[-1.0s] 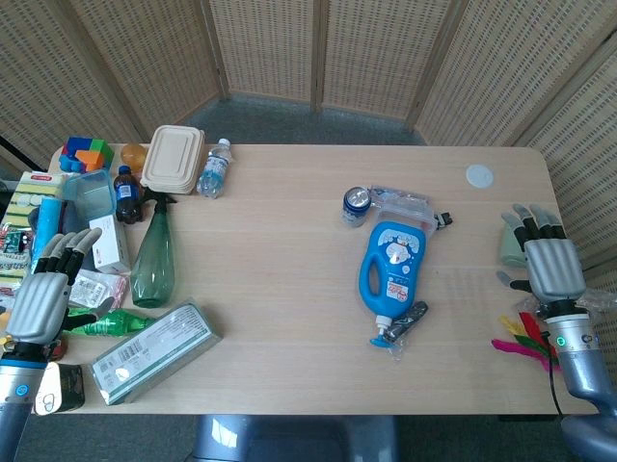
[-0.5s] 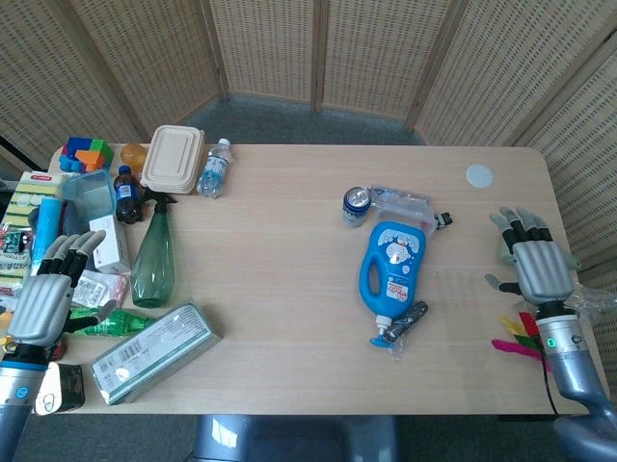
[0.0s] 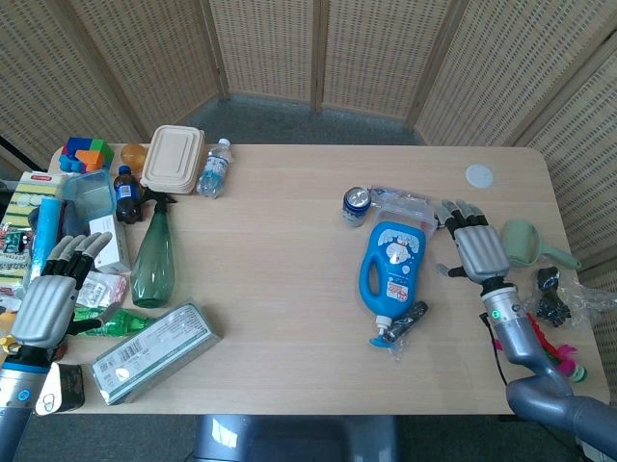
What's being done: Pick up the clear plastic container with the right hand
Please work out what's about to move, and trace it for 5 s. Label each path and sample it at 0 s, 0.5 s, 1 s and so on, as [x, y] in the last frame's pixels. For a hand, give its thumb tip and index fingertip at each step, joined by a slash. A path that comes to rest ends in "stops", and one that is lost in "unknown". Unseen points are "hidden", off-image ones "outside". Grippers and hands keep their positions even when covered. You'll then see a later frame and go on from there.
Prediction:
clear plastic container: [405, 218] [405, 218] [405, 218] [405, 218] [405, 218] [411, 221] [430, 221] [448, 204] [468, 187] [483, 179] [493, 178]
left robot hand: [119, 304]/[111, 234] [119, 306]/[110, 236] [107, 308]/[96, 238] [98, 310]/[85, 240] [94, 313]/[80, 243] [94, 315]/[77, 244] [97, 315]/[83, 244] [101, 314]/[88, 243] [107, 312]/[94, 242] stops
right robot hand: [438, 266]/[434, 207] [414, 249]/[412, 193] [405, 237]/[404, 179] [412, 229]/[408, 180] [426, 228]/[420, 193] [432, 229]/[431, 198] [447, 218]/[448, 193] [469, 197]/[469, 175] [486, 183]/[490, 160] [503, 177]/[509, 153] [512, 174]/[519, 150]

